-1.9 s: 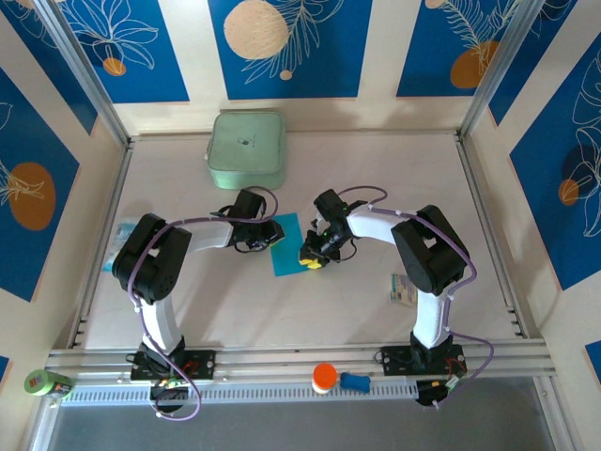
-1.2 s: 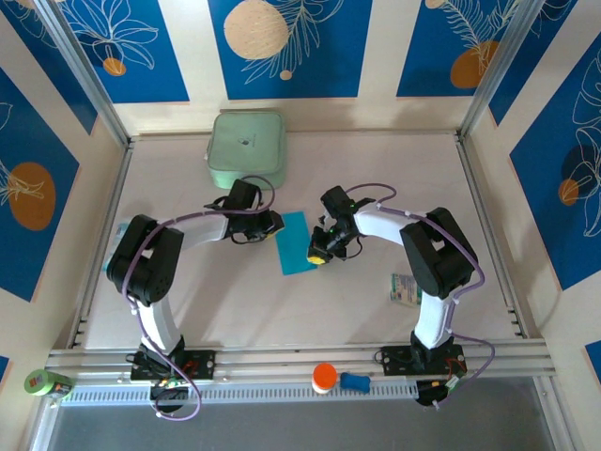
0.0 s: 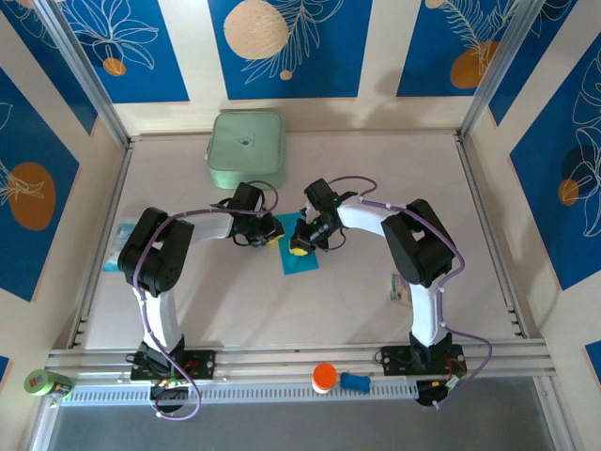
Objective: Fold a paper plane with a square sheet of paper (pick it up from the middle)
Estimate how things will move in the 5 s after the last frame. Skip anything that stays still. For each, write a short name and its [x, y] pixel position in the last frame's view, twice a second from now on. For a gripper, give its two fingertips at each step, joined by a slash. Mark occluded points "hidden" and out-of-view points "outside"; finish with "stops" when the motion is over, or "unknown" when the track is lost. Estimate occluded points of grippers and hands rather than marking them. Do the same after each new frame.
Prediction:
robot's left gripper: [278, 237]/[282, 235] [278, 237]/[282, 235] [278, 237]/[282, 235] [278, 237]/[282, 235] [278, 237]/[282, 235] [277, 237]/[282, 235] [259, 221]/[267, 215] [266, 239]/[271, 234] [280, 247]/[283, 245] [282, 248]/[283, 248] [280, 252]/[280, 251]
robot's right gripper: [294, 252]/[294, 252] [291, 247]/[291, 247] [291, 249]/[291, 249] [291, 249]/[291, 249] [291, 249]/[291, 249] [290, 249]/[290, 249] [284, 245]/[293, 249] [282, 244]/[293, 249] [290, 249]/[290, 249] stops

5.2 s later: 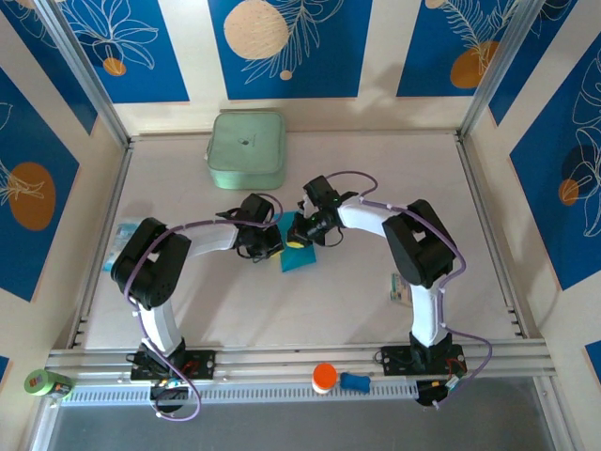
robot's left gripper: [280, 252]/[280, 251] [281, 251]/[281, 251] [290, 242]/[292, 241] [291, 266]/[293, 265] [291, 268]/[292, 268] [283, 276]/[284, 276] [289, 262]/[290, 262] [287, 267]/[287, 266] stops
robot's right gripper: [290, 243]/[290, 243] [298, 249]/[298, 249] [298, 249]/[298, 249] [298, 249]/[298, 249] [298, 249]/[298, 249] [298, 250]/[298, 250] [298, 250]/[298, 250] [298, 247]/[298, 247] [292, 253]/[292, 253] [303, 246]/[303, 246] [315, 228]/[315, 228]

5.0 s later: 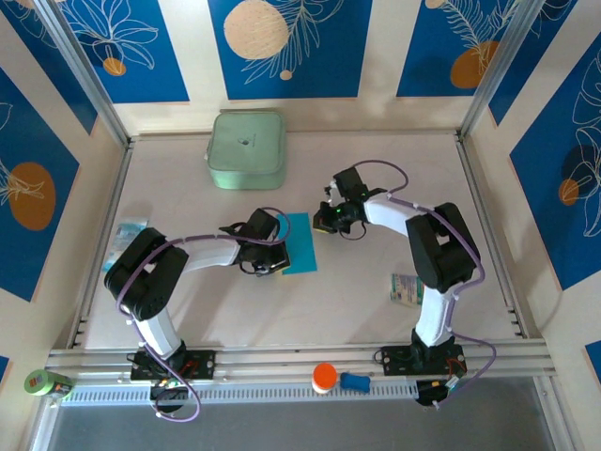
robot's left gripper: [287, 267]/[287, 267] [287, 267]/[287, 267] [286, 267]/[287, 267] [287, 267]/[287, 267] [287, 267]/[288, 266] [294, 262]/[296, 261] [280, 280]/[281, 280] [285, 252]/[289, 251] [283, 244]/[286, 243] stops
robot's right gripper: [315, 228]/[315, 228] [296, 256]/[296, 256] [304, 247]/[304, 247] [311, 236]/[311, 236] [303, 248]/[303, 248] [303, 248]/[303, 248] [302, 249]/[302, 249] [302, 242]/[303, 242] [312, 235]/[321, 240] [302, 245]/[311, 250] [301, 245]/[307, 249]

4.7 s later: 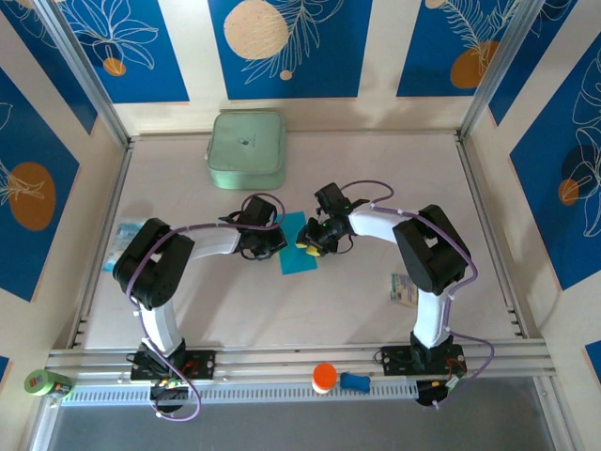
turquoise folded paper: [294, 243] [294, 242] [294, 241] [295, 227] [297, 212] [293, 205] [290, 201] [287, 204] [276, 207] [243, 225] [258, 235]
robot's left gripper: [281, 247]/[283, 246] [282, 247]/[283, 246] [281, 247]/[283, 246] [275, 246]/[280, 243] [267, 226]/[279, 213] [283, 221]/[293, 207] [287, 215]/[292, 209] [288, 213]/[289, 212] [275, 219]/[276, 218] [242, 224]/[244, 224] [263, 238]/[269, 240]
robot's right gripper: [301, 245]/[309, 250] [302, 247]/[306, 249] [294, 242]/[296, 244] [295, 245]/[295, 245] [300, 214]/[300, 214] [297, 201]/[297, 201] [297, 202]/[297, 202] [300, 203]/[301, 205] [320, 203]/[329, 215] [335, 202]/[349, 213] [343, 204]/[356, 214]

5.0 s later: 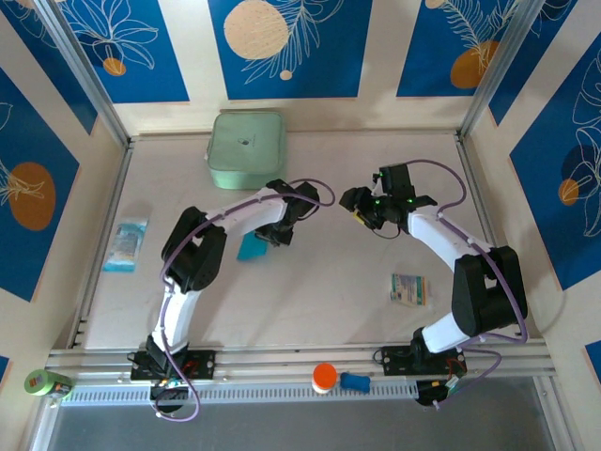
turquoise folded paper: [258, 235] [260, 234] [261, 233] [266, 235] [282, 239] [291, 241] [291, 241] [290, 241] [290, 240] [289, 239] [287, 234]
robot's left gripper: [262, 237]/[268, 240] [266, 230]/[287, 230] [207, 236]/[236, 222] [211, 233]/[240, 218] [229, 237]/[254, 222] [251, 259]/[270, 246] [266, 267]/[275, 261] [268, 266]/[276, 261] [277, 253]/[284, 249] [280, 247]/[282, 246] [279, 244]/[280, 244]
robot's right gripper: [343, 204]/[356, 214] [321, 213]/[334, 220] [262, 242]/[272, 243] [269, 247]/[278, 248] [294, 245]/[303, 246] [296, 245]/[305, 247] [298, 245]/[305, 247] [298, 245]/[305, 247] [298, 246]/[305, 247] [297, 243]/[305, 245] [288, 237]/[305, 233]

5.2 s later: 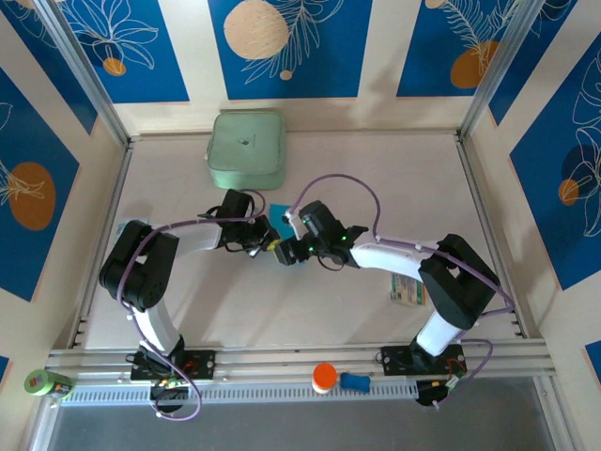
turquoise folded paper: [285, 232] [285, 231] [282, 231] [277, 241] [273, 248] stops
robot's left gripper: [279, 241]/[280, 241] [280, 240]/[280, 240] [276, 243]/[279, 239] [257, 234]/[266, 225] [266, 235]/[271, 231] [264, 240]/[266, 239] stops
robot's right gripper: [281, 249]/[297, 239] [275, 258]/[285, 244] [283, 253]/[285, 250] [284, 261]/[285, 259] [275, 263]/[276, 262] [277, 263]/[278, 262] stops

